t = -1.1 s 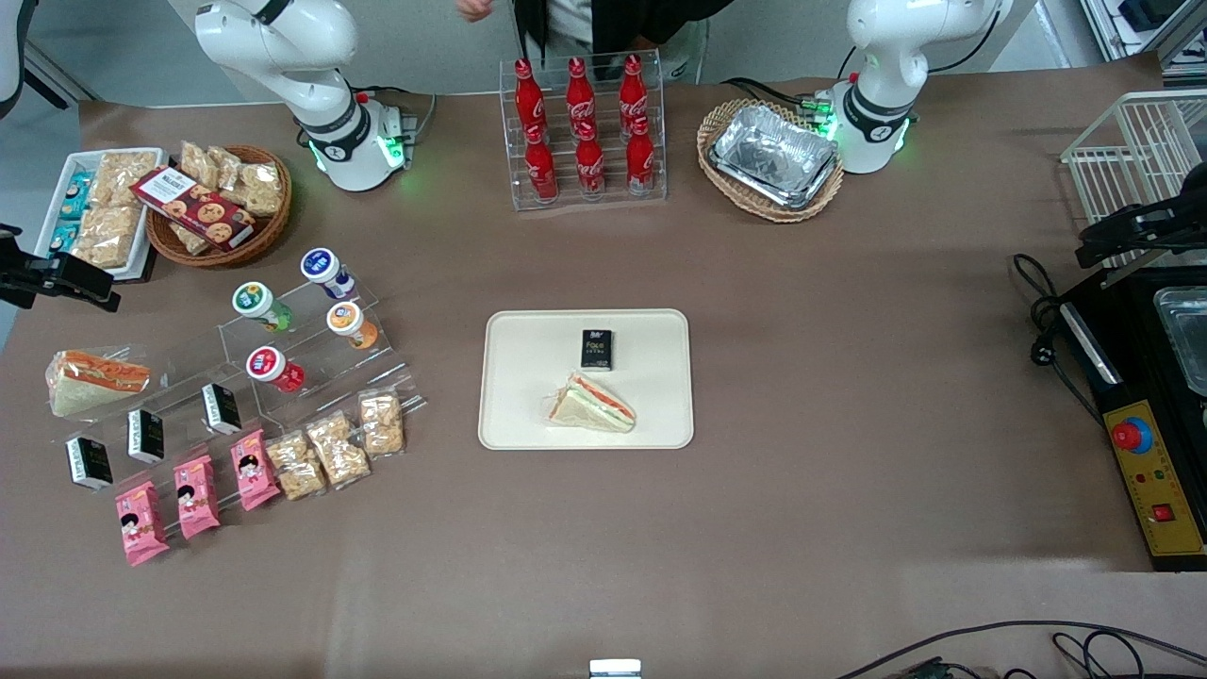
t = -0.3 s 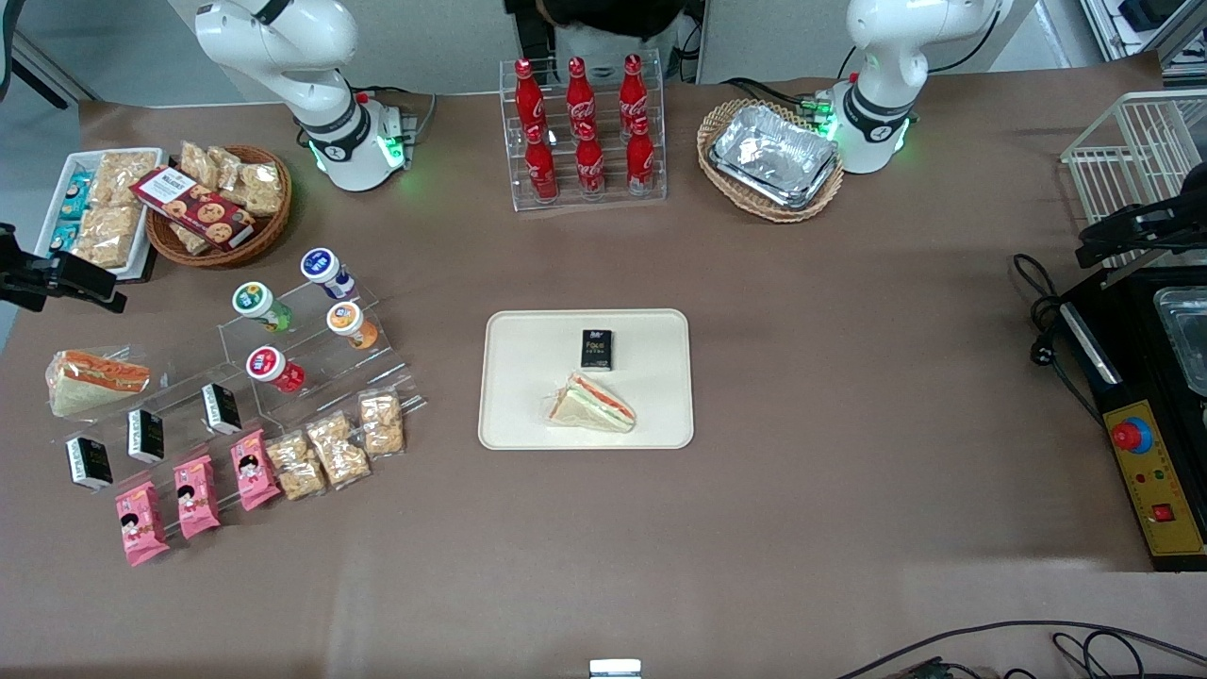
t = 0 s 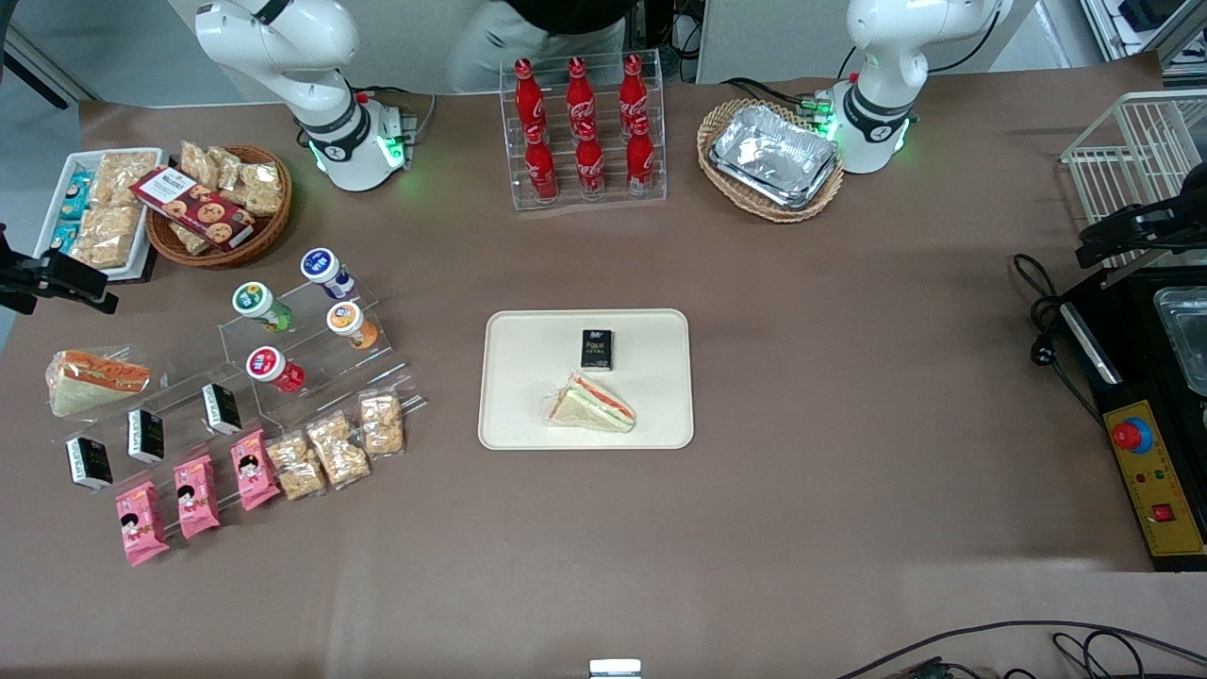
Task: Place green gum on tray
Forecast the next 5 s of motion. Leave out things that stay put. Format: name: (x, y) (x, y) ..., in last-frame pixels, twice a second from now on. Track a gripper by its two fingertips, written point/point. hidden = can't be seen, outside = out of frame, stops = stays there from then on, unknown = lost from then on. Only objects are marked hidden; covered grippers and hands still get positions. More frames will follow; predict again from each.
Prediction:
gripper: (42, 307)/(115, 307) (72, 262)/(141, 260) (109, 229)/(174, 226) (129, 244)/(193, 240) (169, 268)/(228, 265) (204, 276)/(258, 273) (217, 283)/(270, 280) (234, 290)/(286, 286) stops

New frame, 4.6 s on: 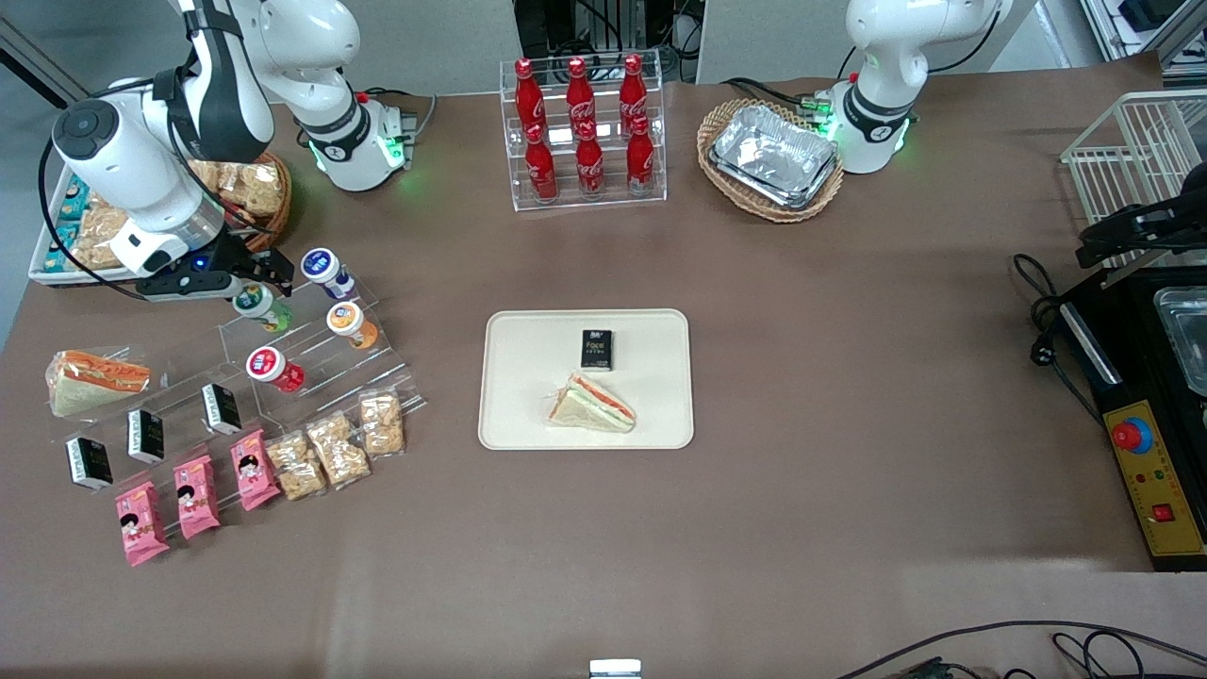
green gum bottle with white lid: (260, 306) (260, 306) (260, 306) (254, 298) (237, 279) (223, 260) (363, 271) (490, 292) (511, 316) (528, 336) (527, 336)
gripper: (234, 297)/(287, 293) (233, 300)/(286, 296) (235, 307)/(286, 302) (245, 309)/(280, 306) (197, 291)/(236, 288) (198, 256)/(244, 253) (380, 233)/(423, 239) (473, 288)/(509, 294) (502, 320)/(534, 327) (513, 333)/(543, 341) (502, 333)/(548, 346)

